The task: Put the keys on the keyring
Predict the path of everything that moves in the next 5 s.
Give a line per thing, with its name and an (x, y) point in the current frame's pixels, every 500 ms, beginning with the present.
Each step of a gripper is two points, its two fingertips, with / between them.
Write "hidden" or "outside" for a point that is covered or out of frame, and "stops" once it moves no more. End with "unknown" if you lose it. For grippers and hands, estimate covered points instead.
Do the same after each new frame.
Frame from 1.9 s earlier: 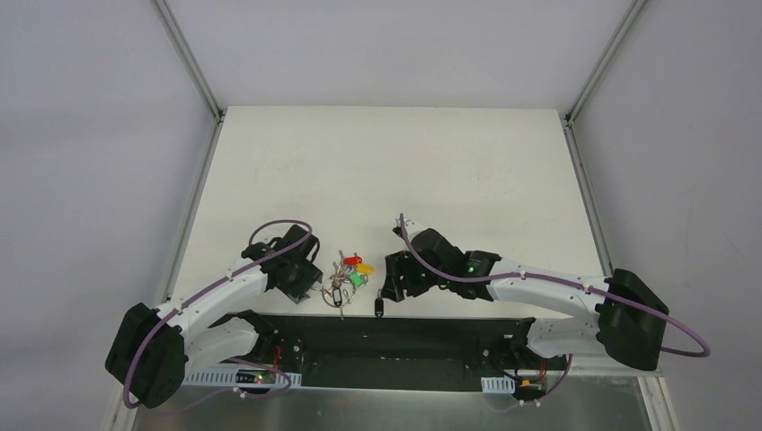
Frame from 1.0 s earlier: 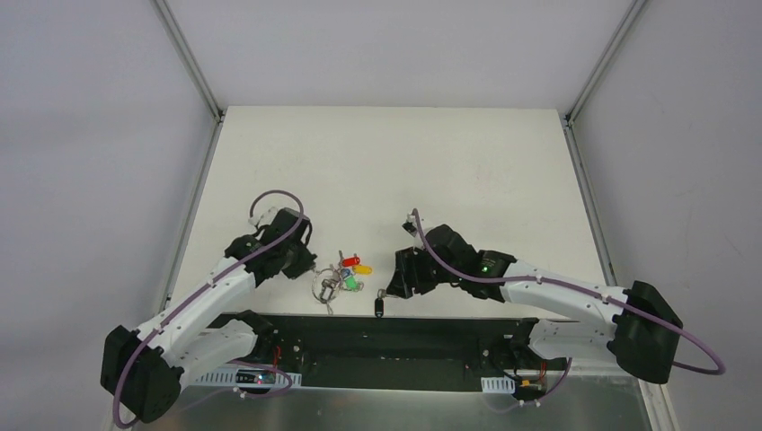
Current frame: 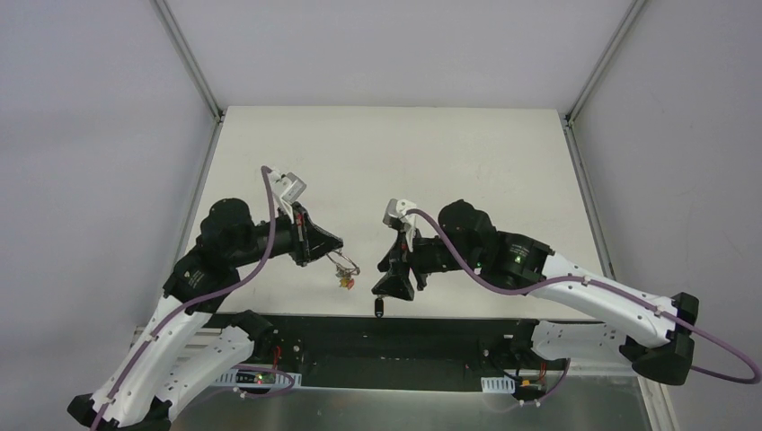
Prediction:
large keyring with coloured keys: (344, 269) (344, 275) (327, 281) (334, 276) (345, 291) (349, 299) stops
robot's left gripper: (343, 240)/(343, 240) (342, 248)/(342, 249) (335, 245)/(335, 246) (330, 241)/(330, 242) (322, 241)/(327, 256) (311, 235)/(324, 261) (302, 234)/(328, 240) (270, 244)/(307, 240) (254, 251)/(292, 243) stops
robot's right gripper: (372, 289)/(377, 269) (348, 287)/(350, 264) (317, 282)/(322, 261) (318, 264)/(324, 253) (328, 255)/(328, 255) (351, 254)/(353, 251) (349, 279)/(365, 263) (344, 292)/(356, 276) (329, 293)/(333, 275) (318, 299)/(316, 282) (315, 300)/(313, 289)

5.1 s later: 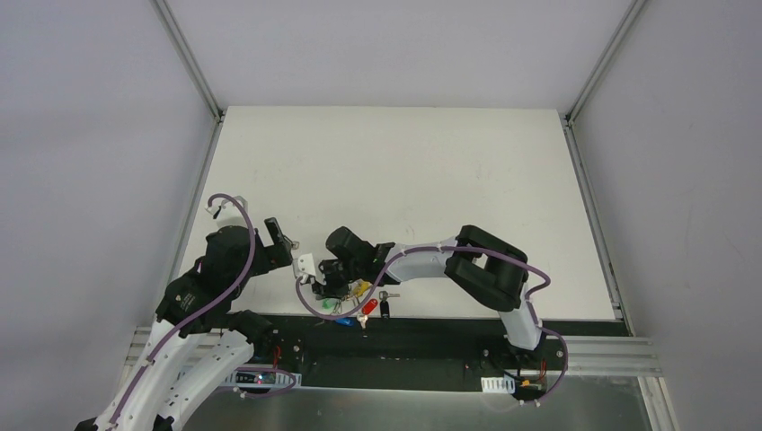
large keyring with coloured keys: (348, 300) (348, 292) (348, 252) (351, 223) (368, 245) (375, 255) (375, 255) (375, 255) (375, 255) (379, 258) (389, 267)
robot's left gripper: (251, 251)/(288, 242) (249, 251)/(286, 242) (247, 251)/(284, 242) (246, 252)/(283, 242) (247, 252)/(284, 242) (250, 252)/(287, 244) (254, 253)/(291, 246) (258, 253)/(294, 247) (258, 253)/(295, 248) (260, 253)/(296, 248) (294, 250)/(323, 257)
robot's right gripper: (316, 298)/(315, 292) (314, 290)/(314, 290) (299, 229)/(299, 229) (354, 233)/(354, 233) (382, 258)/(395, 246) (394, 260)/(409, 251) (396, 263)/(403, 262) (393, 264)/(399, 265) (396, 265)/(398, 266) (396, 267)/(396, 267) (393, 253)/(393, 253)

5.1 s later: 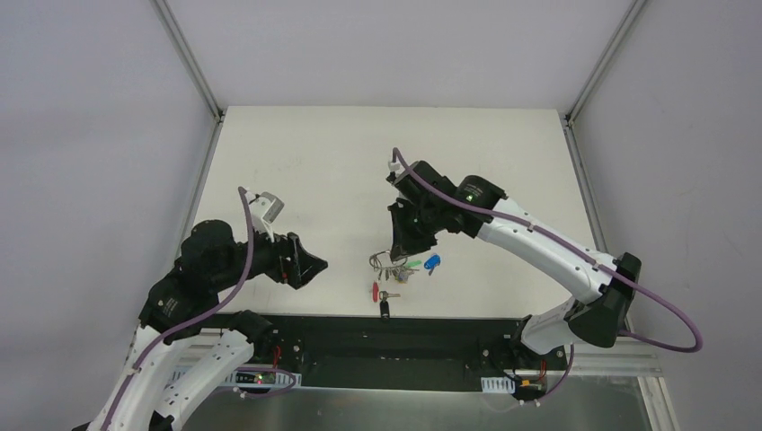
large keyring with coloured keys: (392, 269) (381, 295) (360, 312) (358, 293) (364, 302) (367, 302) (368, 301) (370, 306) (368, 300) (355, 276) (344, 260)
robot's left gripper: (303, 247)/(327, 260) (327, 263)/(332, 297) (344, 265)/(347, 295) (364, 268)/(370, 298) (375, 284)/(377, 312) (371, 285)/(373, 309) (378, 286)/(379, 303) (381, 298)/(381, 300) (377, 291)/(377, 292) (360, 259)/(361, 261) (348, 247)/(349, 247)
robot's right gripper: (394, 257)/(394, 257) (392, 289)/(392, 289) (372, 295)/(372, 295) (366, 284)/(366, 284) (368, 287)/(368, 287) (375, 287)/(375, 287) (377, 288)/(377, 288) (378, 289)/(378, 289) (376, 272)/(396, 269) (404, 237)/(436, 230) (385, 240)/(402, 239)

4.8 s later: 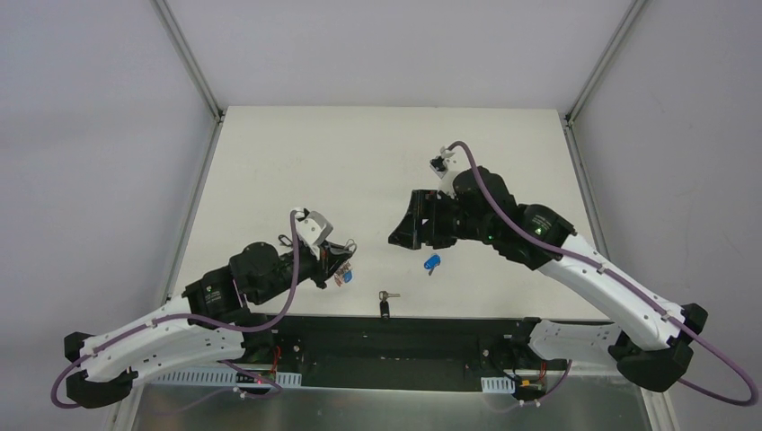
large keyring with coloured keys: (345, 262) (343, 255) (350, 250) (346, 247) (348, 246) (348, 245) (348, 245) (354, 260) (371, 278) (379, 305) (377, 316)
robot's left gripper: (351, 249)/(352, 250) (345, 238)/(346, 239) (351, 230)/(352, 231) (350, 227)/(351, 228) (353, 229)/(354, 230) (352, 225)/(353, 226) (350, 225)/(351, 226) (345, 231)/(354, 240) (342, 255)/(350, 275) (357, 267)/(361, 310) (369, 279)/(366, 325)
robot's right gripper: (390, 238)/(411, 236) (364, 236)/(378, 239) (350, 226)/(363, 232) (350, 223)/(361, 228) (348, 223)/(356, 227) (350, 225)/(356, 228) (352, 226)/(354, 227) (360, 229)/(362, 230) (379, 240)/(381, 239) (381, 283)/(383, 281) (373, 295)/(375, 293)

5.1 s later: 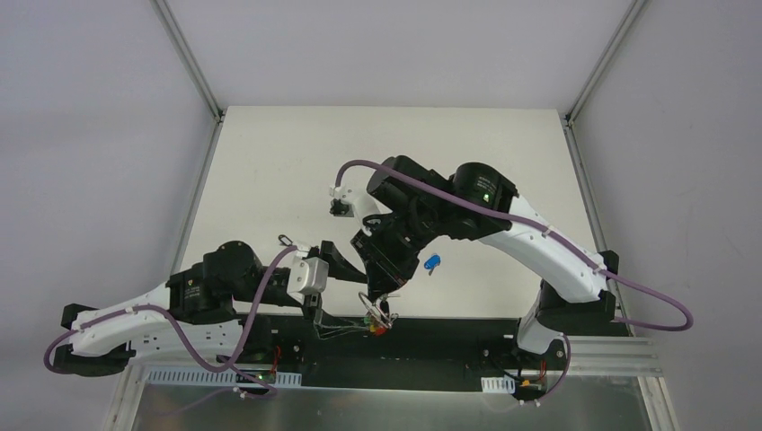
large keyring with coloured keys: (375, 314) (374, 318) (370, 320) (372, 320) (373, 320) (370, 316) (362, 307) (352, 280) (349, 269) stops
robot's left gripper: (374, 283)/(371, 325) (377, 286)/(375, 319) (381, 287)/(378, 319) (382, 291)/(381, 309) (383, 304)/(383, 306) (381, 301)/(381, 303) (372, 286)/(372, 288) (358, 262)/(359, 263) (351, 252)/(352, 254) stops
robot's right gripper: (372, 294)/(374, 292) (369, 296)/(370, 293) (365, 300)/(366, 297) (368, 298)/(368, 294) (369, 296)/(370, 290) (382, 291)/(389, 267) (376, 265)/(390, 253) (371, 244)/(383, 243) (354, 240)/(366, 241) (351, 236)/(359, 237) (347, 237)/(354, 238)

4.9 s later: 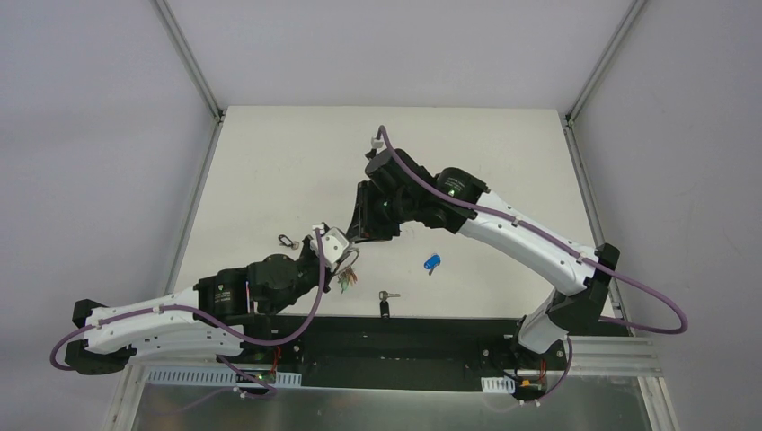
large keyring with coloured keys: (346, 265) (345, 265) (345, 265) (344, 270) (346, 270) (351, 278) (349, 280) (349, 282) (347, 280) (344, 286) (342, 287)
robot's left gripper: (348, 248)/(349, 249) (346, 248)/(347, 249) (345, 248)/(346, 249) (342, 245)/(349, 252) (347, 252)/(353, 261) (345, 255)/(352, 266) (350, 256)/(357, 269) (355, 262)/(355, 263) (351, 258)/(352, 259) (347, 259)/(348, 260) (343, 258)/(344, 260)
robot's right gripper: (348, 237)/(355, 237) (346, 237)/(350, 237) (345, 237)/(345, 237) (345, 244)/(345, 244) (348, 244)/(348, 244) (352, 249)/(352, 249) (350, 254)/(350, 254) (351, 255)/(351, 255) (348, 254)/(348, 254) (344, 259)/(344, 259) (341, 261)/(341, 261)

